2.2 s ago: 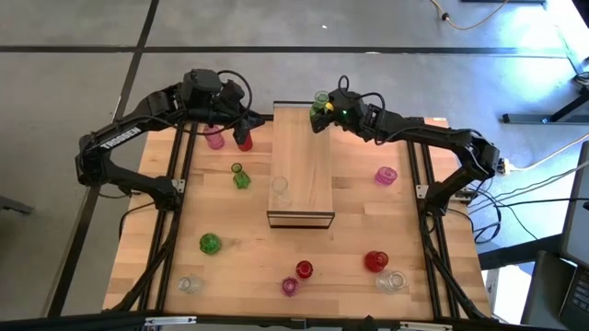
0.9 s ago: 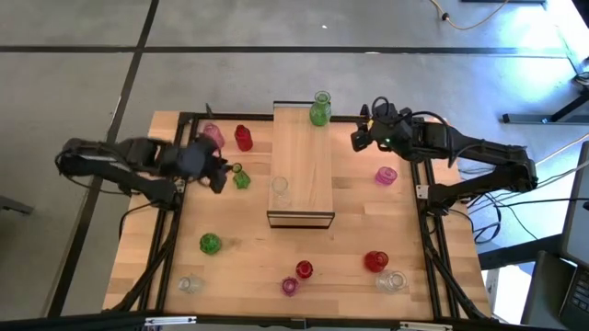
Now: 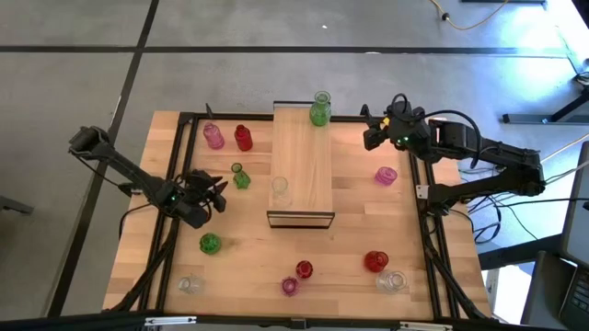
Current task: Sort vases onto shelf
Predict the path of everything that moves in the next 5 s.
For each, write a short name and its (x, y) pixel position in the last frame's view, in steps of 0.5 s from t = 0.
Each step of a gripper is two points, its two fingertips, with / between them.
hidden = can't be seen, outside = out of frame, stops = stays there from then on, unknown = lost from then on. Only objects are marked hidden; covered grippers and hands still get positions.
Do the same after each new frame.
small green ribbed vase: (240, 177) (240, 177) (241, 177) (242, 176) (244, 173) (249, 164) (253, 141) (262, 119) (284, 114) (294, 112) (297, 113)
robot's left gripper: (224, 178)/(229, 182) (227, 175)/(234, 181) (233, 170)/(240, 178) (237, 167)/(244, 174) (241, 164)/(245, 167) (246, 157)/(250, 161) (247, 134)/(251, 138) (261, 104)/(265, 109) (286, 98)/(290, 103) (292, 101)/(296, 105) (297, 106)/(301, 109)

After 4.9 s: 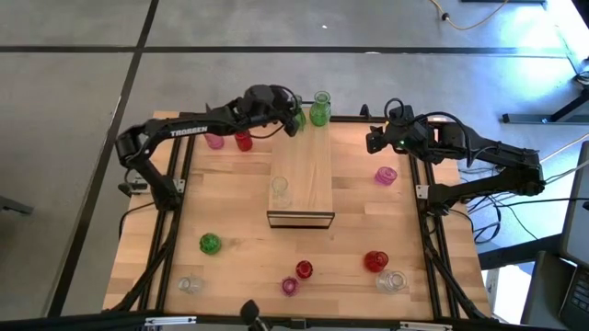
robot's left gripper: (296, 106)/(300, 110) (296, 101)/(300, 105) (300, 105)/(304, 108) (299, 102)/(303, 107) (299, 102)/(304, 106) (299, 103)/(305, 107) (300, 101)/(306, 106) (297, 103)/(303, 109) (294, 106)/(300, 111) (267, 116)/(273, 122) (238, 142)/(243, 148)

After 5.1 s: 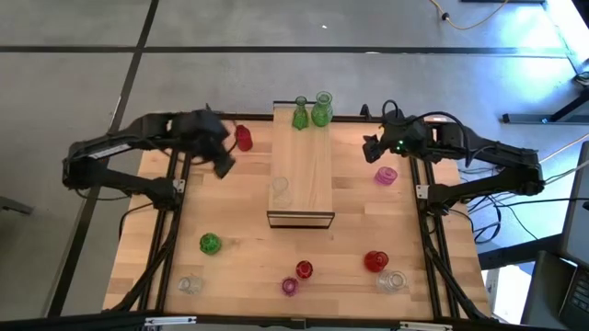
pink glass vase: (386, 176) (386, 176) hidden (386, 176) (386, 176) (385, 176) (382, 176) (375, 171) (368, 166) (361, 162) (357, 161)
robot's left gripper: (230, 158)/(235, 163) (206, 196)/(209, 202) (207, 191)/(211, 199) (212, 194)/(216, 201) (218, 195)/(221, 202) (220, 195)/(223, 202) (224, 193)/(227, 201) (224, 192)/(228, 199) (227, 191)/(230, 199) (231, 191)/(234, 198) (233, 190)/(237, 197)
robot's right gripper: (365, 137)/(379, 129) (352, 152)/(364, 144) (384, 174)/(398, 169) (388, 177)/(398, 173) (386, 181)/(398, 175) (384, 179)/(398, 175) (379, 184)/(393, 180) (357, 180)/(369, 175) (355, 175)/(368, 169) (364, 176)/(378, 170) (377, 164)/(385, 162)

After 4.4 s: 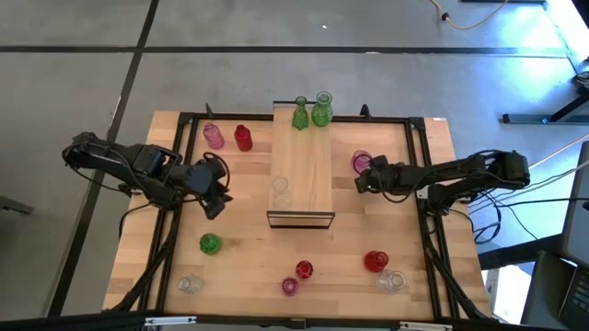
pink glass vase: (362, 163) (358, 161) (354, 160) (351, 160) (350, 160) (350, 159) (350, 157) (349, 156) (345, 155) (347, 149) (355, 137)
robot's left gripper: (229, 192)/(233, 199) (233, 191)/(237, 197) (234, 190)/(237, 197) (235, 190)/(238, 197) (237, 189)/(240, 196) (240, 189)/(243, 196) (240, 189)/(243, 195) (249, 193)/(252, 200) (254, 195)/(258, 202) stops
robot's right gripper: (364, 175)/(378, 170) (376, 166)/(386, 163) (367, 156)/(370, 155) (361, 163)/(364, 162) (352, 173)/(365, 168) (348, 172)/(361, 165) (348, 161)/(359, 153) (344, 163)/(354, 153) (340, 155)/(346, 150) (342, 149)/(347, 144) (350, 136)/(357, 130)

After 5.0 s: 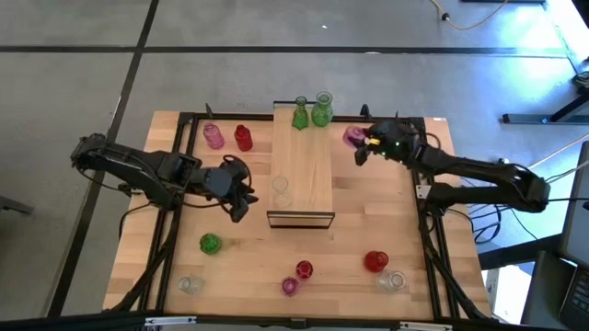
pink glass vase: (355, 137) (345, 134) (337, 133) (331, 136) (325, 140) stops
robot's left gripper: (255, 192)/(258, 199) (255, 187)/(259, 194) (256, 185)/(260, 193) (235, 161)/(241, 167) (224, 151)/(230, 157) stops
robot's right gripper: (350, 136)/(357, 130) (342, 137)/(349, 130) (326, 131)/(336, 125) (324, 135)/(334, 132) (319, 140)/(329, 137) stops

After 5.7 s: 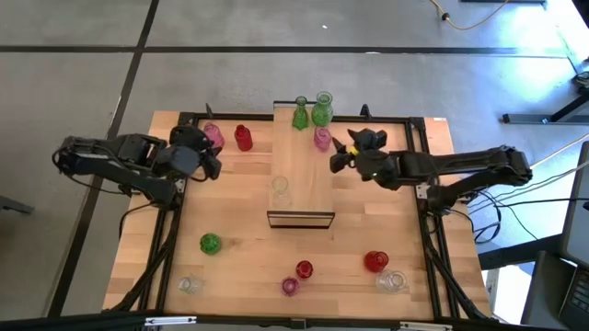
round green textured vase: (210, 244) (210, 244) (210, 244) (210, 244) (210, 244) (210, 244) (211, 244) (212, 245) (213, 245) (217, 250) (220, 254)
robot's left gripper: (215, 143)/(222, 148) (222, 156)/(229, 160) (233, 166)/(240, 171) (239, 197)/(244, 202) (221, 233)/(226, 238) (195, 234)/(203, 237) (202, 239)/(209, 242) (205, 240)/(212, 243) (207, 240)/(215, 243) (214, 248)/(221, 252) (214, 247)/(219, 250)
robot's right gripper: (334, 138)/(348, 132) (344, 140)/(357, 133) (353, 145)/(366, 137) (352, 150)/(364, 141) (352, 150)/(364, 141) (353, 149)/(364, 140) stops

